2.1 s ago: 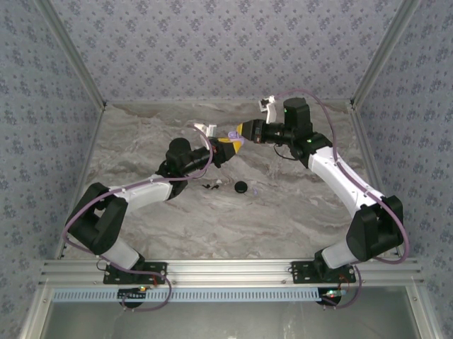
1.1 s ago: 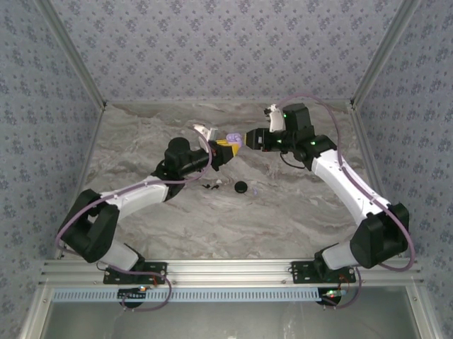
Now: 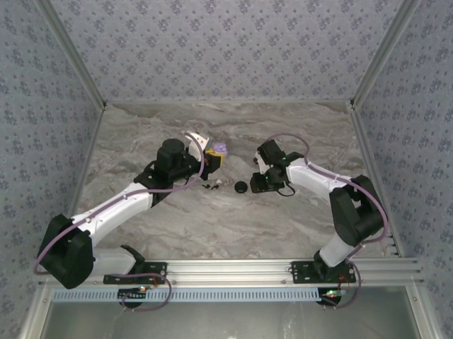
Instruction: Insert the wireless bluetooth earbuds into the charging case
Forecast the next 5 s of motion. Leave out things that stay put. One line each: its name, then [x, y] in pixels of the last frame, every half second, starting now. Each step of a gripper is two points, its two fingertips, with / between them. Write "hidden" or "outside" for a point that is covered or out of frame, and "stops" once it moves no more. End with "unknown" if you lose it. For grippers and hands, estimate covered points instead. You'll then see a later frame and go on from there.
robot's right gripper: [255, 189]/[262, 188] [253, 193]/[260, 191] [253, 191]/[259, 190] [256, 183]/[260, 182] [255, 174]/[261, 173] [253, 175]/[260, 174] [251, 176]/[256, 175] [254, 173]/[256, 172] [257, 180]/[258, 180] [250, 175]/[251, 175] [245, 168]/[246, 168]

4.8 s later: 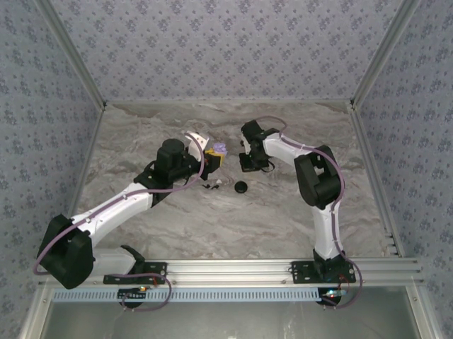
purple charging case: [220, 150] [220, 150] [219, 150] [219, 150] [220, 150] [220, 151] [221, 153] [222, 155] [226, 155] [230, 150] [234, 146]
purple earbud: hidden hidden hidden hidden hidden hidden hidden [257, 165] [251, 148] [240, 143] [232, 141]
purple earbud: [223, 147] [223, 147] [222, 147] [222, 147] [222, 147] [223, 148] [224, 149] [225, 151] [229, 151] [233, 148] [236, 144]
robot's left gripper: [219, 154]/[221, 156] [219, 154]/[221, 156] [218, 154]/[221, 155] [218, 154]/[221, 156] [218, 154]/[221, 156] [218, 154]/[221, 156] [218, 154]/[221, 156] [223, 159]/[225, 160] [227, 158]/[229, 159] [230, 154]/[233, 155] [233, 149]/[236, 150]
robot's right gripper: [247, 170]/[247, 170] [241, 167]/[245, 167] [244, 163]/[250, 162] [246, 165]/[252, 164] [246, 166]/[253, 165] [248, 166]/[252, 166] [251, 166]/[255, 166] [256, 161]/[259, 162] [250, 143]/[253, 144] [240, 138]/[243, 138] [232, 135]/[235, 135]

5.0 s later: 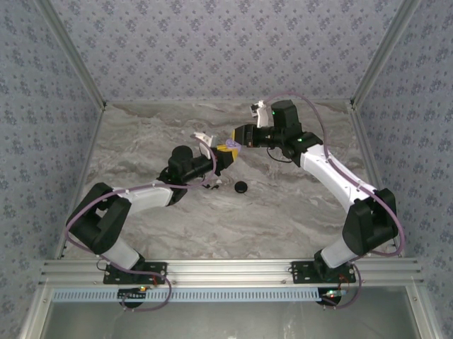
robot's right gripper: [232, 135]/[235, 135] [231, 135]/[234, 136] [230, 137]/[233, 137] [232, 138]/[235, 138] [232, 140]/[236, 139] [232, 141]/[238, 140] [235, 141]/[239, 140] [234, 143]/[237, 142] [231, 145]/[235, 144] [240, 140]/[244, 139] [258, 138]/[261, 138]

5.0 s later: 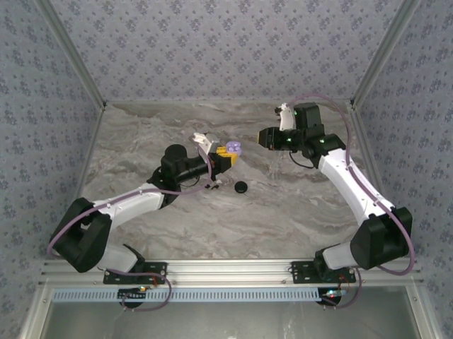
purple charging case: [234, 149] [236, 151] [238, 149] [240, 148] [240, 147] [235, 150] hidden hidden hidden hidden [232, 138]
robot's left gripper: [233, 153]/[235, 155] [236, 155]/[238, 157] [239, 152]/[240, 155] [240, 151]/[241, 154] [239, 150]/[241, 153] [234, 151]/[236, 153] [232, 139]/[235, 140] [229, 143]/[232, 142] [231, 140]/[234, 139] [228, 140]/[236, 137] [218, 137]/[229, 135]
robot's right gripper: [258, 138]/[261, 138] [250, 142]/[252, 143] [241, 148]/[243, 148] [241, 145]/[243, 145] [243, 142]/[245, 142] [247, 143]/[249, 143] [261, 147]/[264, 147] [266, 157]/[269, 158] [267, 159]/[270, 160] stops

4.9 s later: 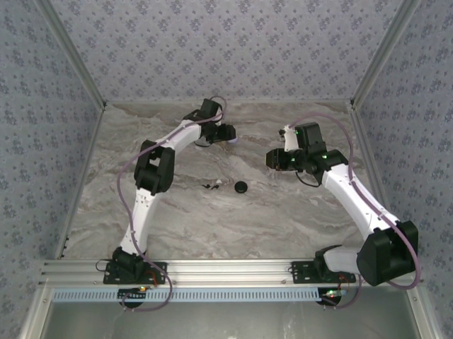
robot's left gripper: [222, 139]/[233, 136] [210, 138]/[221, 137] [226, 163]/[232, 164] [232, 174]/[235, 174] [231, 180]/[234, 180] [230, 183]/[233, 183] [227, 180]/[231, 180] [224, 185]/[232, 184] [229, 187]/[237, 184] [231, 189]/[238, 186] [236, 188]/[242, 185]
robot's right gripper: [266, 160]/[271, 160] [261, 167]/[267, 168] [249, 183]/[252, 183] [248, 192]/[250, 192] [248, 191]/[249, 191] [247, 186]/[249, 186] [252, 184]/[255, 184] [248, 181]/[253, 182] [245, 183]/[249, 184] stops

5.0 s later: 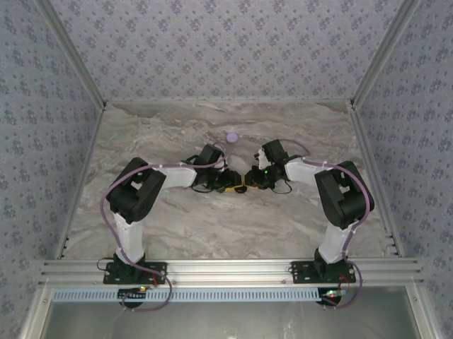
black round charging case: [241, 187] [239, 186] [239, 186] [231, 158] [230, 143] [231, 141] stops
robot's left gripper: [236, 188]/[242, 185] [238, 185]/[242, 183] [237, 184]/[240, 182] [229, 157]/[231, 156] [228, 140]/[230, 139] [229, 138]/[231, 138] [230, 137]/[232, 137] [230, 137]/[231, 137] [227, 137]/[231, 138] [228, 140]/[233, 140] [230, 141]/[234, 142]
robot's right gripper: [245, 184]/[248, 185] [245, 185]/[248, 186] [250, 182]/[254, 183] [257, 160]/[262, 162] [252, 140]/[256, 141] [242, 135]/[245, 136] [235, 134]/[238, 134] stops

